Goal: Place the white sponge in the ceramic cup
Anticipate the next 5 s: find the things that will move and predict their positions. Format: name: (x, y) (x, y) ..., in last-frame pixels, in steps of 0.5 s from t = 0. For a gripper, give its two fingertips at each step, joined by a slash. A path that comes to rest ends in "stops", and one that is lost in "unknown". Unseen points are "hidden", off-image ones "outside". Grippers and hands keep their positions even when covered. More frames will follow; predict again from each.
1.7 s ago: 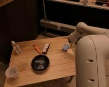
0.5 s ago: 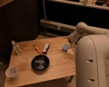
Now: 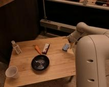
robot's right gripper: (62, 40)/(69, 49) (62, 40)/(69, 48) (62, 37)/(71, 43) (61, 39)/(69, 45) (58, 43)/(67, 46) (60, 46)/(70, 48) (60, 48)/(70, 51) (60, 49)/(69, 52) (61, 46)/(70, 50) (60, 46)/(69, 50) (61, 48)/(66, 50)

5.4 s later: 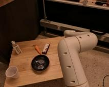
robot's right gripper: (61, 49)/(66, 51) (60, 47)/(68, 50) (62, 45)/(69, 49) (62, 45)/(69, 49) (62, 46)/(67, 50) (62, 45)/(68, 50) (61, 45)/(67, 51) (61, 45)/(67, 52) (61, 46)/(66, 51) (62, 47)/(64, 49) (63, 46)/(64, 47)

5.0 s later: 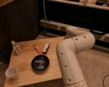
light blue sponge: hidden (61, 43) (55, 42) (49, 42) (47, 43) (36, 46) (20, 52) (8, 56) (2, 58) (4, 61) (6, 63)
robot's right gripper: (63, 46)/(64, 47) (61, 43)/(61, 43) (53, 42)/(54, 42) (50, 42)/(51, 43) (49, 42)/(49, 43) (37, 46)/(37, 46) (20, 53)/(21, 53) (1, 59)/(2, 59) (1, 59)/(1, 59) (3, 61)/(4, 61) (6, 64)/(7, 63)

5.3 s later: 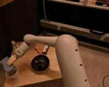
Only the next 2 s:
light blue sponge: (8, 64) (8, 67) (8, 69) (8, 70) (11, 71)
robot's right gripper: (7, 65)/(8, 65) (8, 68)/(9, 68) (6, 71)/(8, 69) (3, 72)/(10, 67) (2, 70)/(10, 65)

